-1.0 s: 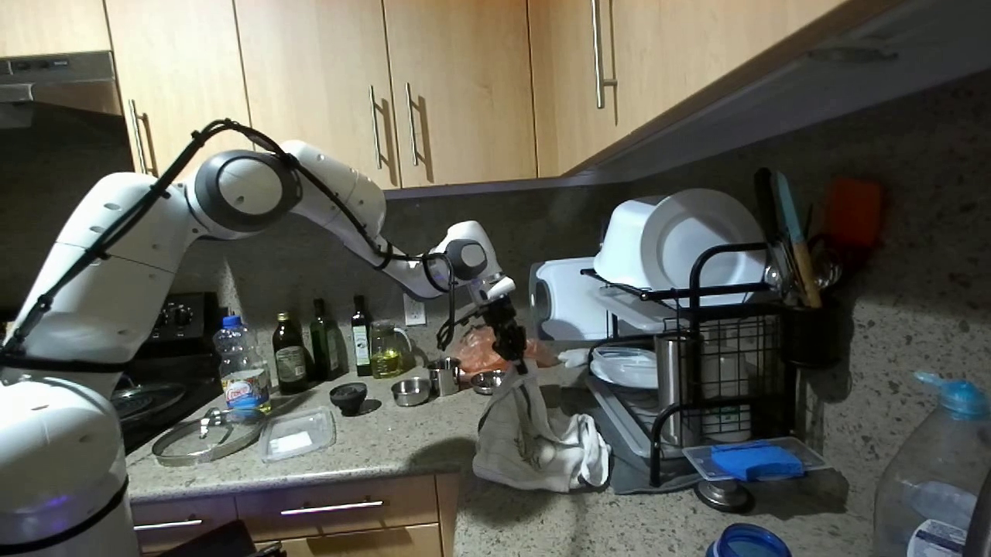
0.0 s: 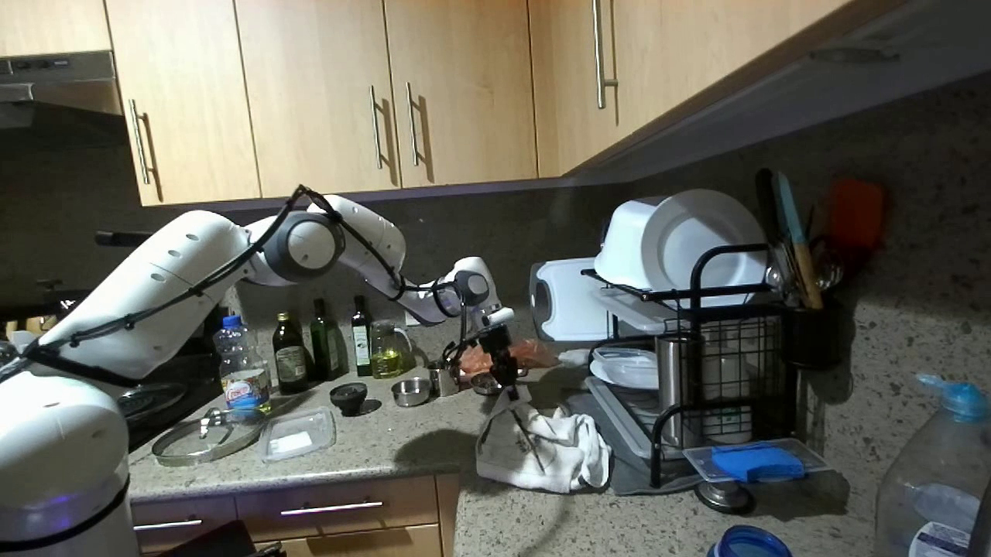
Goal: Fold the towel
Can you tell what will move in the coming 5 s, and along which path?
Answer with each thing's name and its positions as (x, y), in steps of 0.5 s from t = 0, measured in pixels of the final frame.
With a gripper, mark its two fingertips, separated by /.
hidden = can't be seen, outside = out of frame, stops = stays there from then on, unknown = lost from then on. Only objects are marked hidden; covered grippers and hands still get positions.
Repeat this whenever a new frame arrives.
gripper: (515, 398)/(515, 398) (513, 401)/(515, 399) (510, 391)/(518, 384) (504, 390)/(514, 383) (502, 416)/(517, 408) (514, 426)/(530, 413) (521, 441)/(541, 425) (533, 439)/(554, 423) (539, 434)/(548, 427) (544, 430)/(544, 429) (544, 411)/(545, 410)

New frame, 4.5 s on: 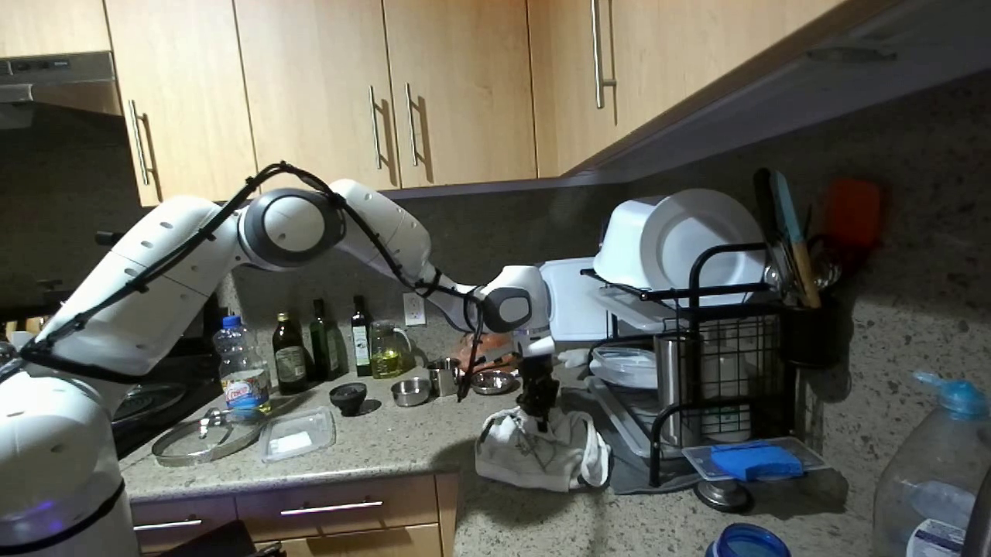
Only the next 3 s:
gripper: (544, 430)/(544, 429) (544, 414)/(545, 413) (545, 379)/(545, 378) (542, 393)/(546, 389) (529, 398)/(541, 386) (507, 390)/(519, 378) (486, 392)/(501, 382)

